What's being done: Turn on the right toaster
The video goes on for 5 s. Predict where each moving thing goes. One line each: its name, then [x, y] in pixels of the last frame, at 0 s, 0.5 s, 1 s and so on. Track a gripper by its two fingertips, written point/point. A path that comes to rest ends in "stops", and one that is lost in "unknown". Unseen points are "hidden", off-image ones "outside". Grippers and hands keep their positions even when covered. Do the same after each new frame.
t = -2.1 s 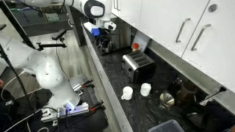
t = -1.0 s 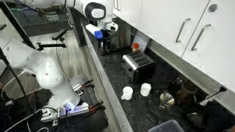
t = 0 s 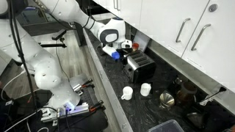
black toaster lever: [130, 70] [130, 70] [130, 70] [130, 73] [130, 74] [130, 74] [130, 76] stops
gripper: [124, 67]/[117, 63] [129, 70]/[123, 65] [129, 70]/[127, 68] [130, 70]/[130, 69] [131, 70]/[131, 70] [130, 71]/[130, 71] [130, 72]/[130, 72] [129, 74]/[129, 74] stops

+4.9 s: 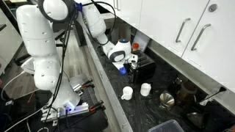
black toaster lever: [130, 77] [130, 77] [130, 77] [130, 78] [130, 78] [130, 78] [130, 78] [130, 78] [130, 77] [130, 76] [130, 72]
gripper: [129, 75]/[129, 75] [129, 75]/[129, 75] [129, 75]/[129, 75] [129, 75]/[129, 75] [129, 75]/[129, 75] [129, 75]/[129, 75] [129, 75]/[129, 75] [129, 75]/[129, 75] [129, 75]/[129, 75] [126, 73]/[126, 73] [125, 68]/[125, 68]

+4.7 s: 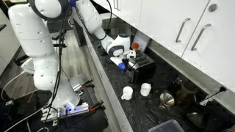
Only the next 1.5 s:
gripper: [125, 71]/[125, 71] [124, 66]/[124, 66] [123, 60]/[119, 57] [119, 51]/[111, 48]

